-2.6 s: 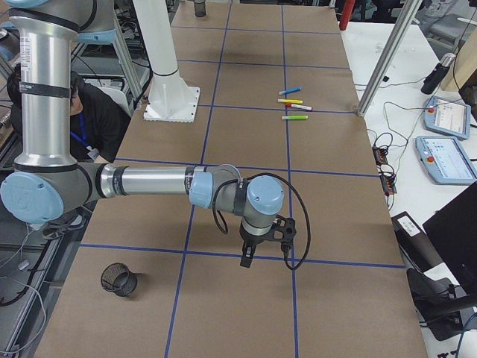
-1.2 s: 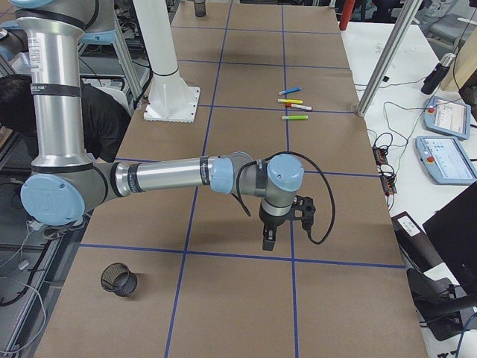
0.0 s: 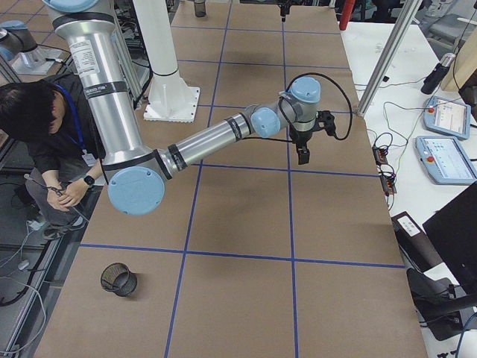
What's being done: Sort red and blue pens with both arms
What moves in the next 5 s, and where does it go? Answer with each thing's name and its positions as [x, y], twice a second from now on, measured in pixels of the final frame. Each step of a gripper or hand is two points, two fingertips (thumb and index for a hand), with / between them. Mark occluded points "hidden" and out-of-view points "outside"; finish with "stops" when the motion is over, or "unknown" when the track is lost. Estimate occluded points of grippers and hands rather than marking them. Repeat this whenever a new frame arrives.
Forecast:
hand on the right: [62, 192]/[58, 201] [63, 193]/[60, 201] [64, 194]/[62, 202] [66, 195]/[63, 203] [66, 196]/[63, 204] [67, 197]/[64, 205] [68, 198]/[66, 206] stops
robot's left gripper: [288, 19]/[284, 26] [294, 26]/[289, 33] stops
robot's right gripper: [294, 142]/[300, 161] [288, 118]/[294, 135] [290, 95]/[297, 107] [288, 78]/[296, 88] [284, 78]/[291, 87] [281, 84]/[287, 93] [281, 87]/[287, 94] [282, 88]/[286, 94] [282, 89]/[286, 94] stops

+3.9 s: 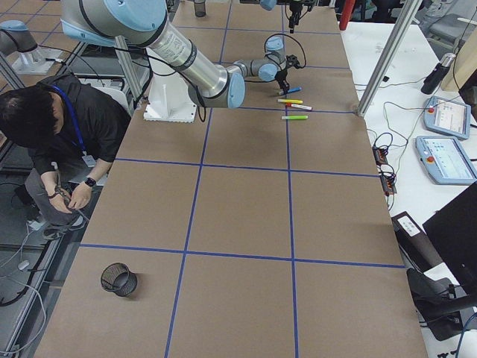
blue pen: [290, 91] [290, 91] [289, 90] [294, 90] [309, 90] [324, 98] [338, 118] [338, 124] stops
robot's left gripper: [297, 28]/[292, 36] [297, 28]/[292, 36] [297, 28]/[292, 36] [297, 28]/[292, 36] [299, 32]/[295, 40] [304, 54]/[301, 61] [304, 79]/[303, 87] [297, 97]/[295, 105] [295, 102]/[293, 109] [292, 105]/[291, 110] [292, 106]/[291, 110]
robot's right gripper: [282, 89]/[286, 94] [281, 90]/[284, 95] [281, 92]/[284, 95] [284, 89]/[285, 91] [296, 82]/[297, 84] [316, 97]/[317, 99] [327, 117]/[327, 119] [327, 123]/[327, 125] stops

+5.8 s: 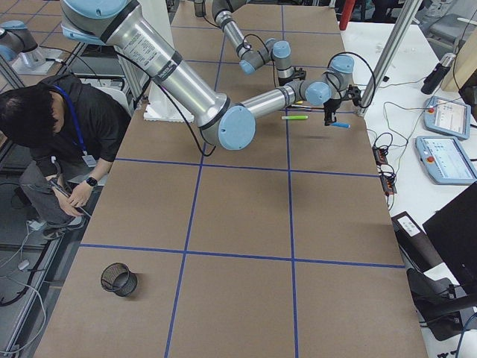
blue pen: [338, 125] [338, 126] [339, 127] [344, 148] [350, 173] [320, 213] [288, 255] [255, 274] [222, 270] [189, 265] [170, 259]
white pen with red cap: [299, 107] hidden hidden hidden [305, 39] hidden hidden hidden hidden hidden hidden
robot's left gripper: [291, 107]/[291, 109] [291, 106]/[291, 108] [294, 97]/[294, 98] [296, 72]/[296, 73] [298, 44]/[298, 45] [284, 23]/[285, 24] [275, 6]/[275, 7] outside outside outside outside
robot's right gripper: [326, 123]/[327, 125] [326, 123]/[327, 126] [327, 127]/[327, 130] [329, 144]/[329, 147] [337, 164]/[337, 168] [316, 220]/[317, 225] [273, 264]/[273, 269] [247, 274]/[247, 279] [211, 269]/[211, 274] [177, 263]/[176, 268] [156, 245]/[154, 250]

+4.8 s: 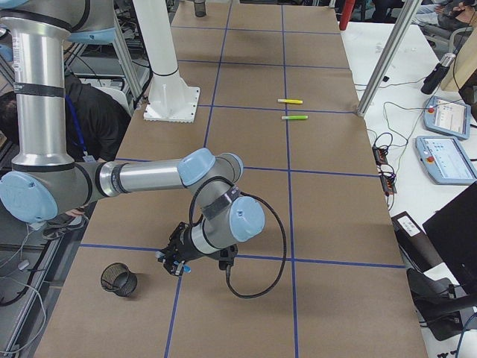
blue pen: [173, 263] [166, 256] [162, 252] [164, 250] [164, 250] [164, 250] [163, 251] [163, 251] [161, 251] [152, 253] [133, 257]
robot's right gripper: [162, 254]/[161, 259] [153, 242]/[151, 248] [153, 242]/[151, 248] [155, 241]/[153, 247] [155, 241]/[153, 247] [155, 241]/[153, 247] [154, 241]/[152, 247] [154, 242]/[152, 247] [152, 242]/[150, 248] [136, 244]/[134, 249] [117, 248]/[114, 253]

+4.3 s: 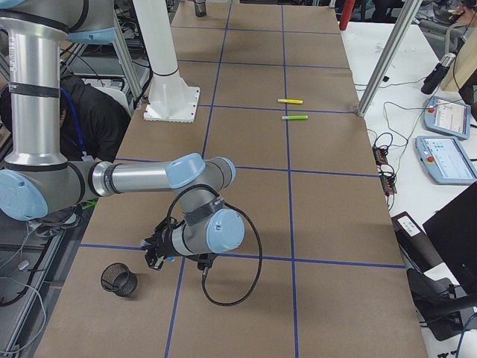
blue pen: [157, 251] [139, 256] [121, 261] [108, 265] [109, 268] [110, 275] [113, 276] [116, 277] stops
hand on the left: outside outside outside [70, 199]/[69, 205] [70, 200]/[70, 206] [71, 202]/[71, 208] [70, 203]/[71, 211] [69, 205]/[71, 213] [68, 206]/[70, 216] outside outside
robot's right gripper: [143, 243]/[140, 249] [122, 246]/[120, 252] [106, 250]/[102, 256] [100, 256]/[97, 261] [102, 256]/[98, 261] [102, 264]/[98, 269] [101, 267]/[97, 272] [105, 266]/[98, 274] [124, 277]/[107, 304] [173, 296]/[161, 329] [232, 292]/[224, 326]

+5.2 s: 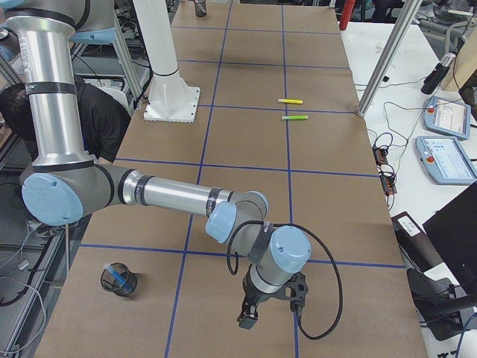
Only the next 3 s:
robot's left gripper: outside outside outside/[273, 6] [273, 1]/[271, 8] [271, 1]/[269, 8] outside/[269, 4] outside/[269, 3]
robot's right gripper: [247, 286]/[242, 319] [278, 253]/[275, 282] [287, 238]/[286, 266] [289, 231]/[287, 259] [284, 230]/[282, 257] [282, 229]/[279, 256] [278, 228]/[274, 255]

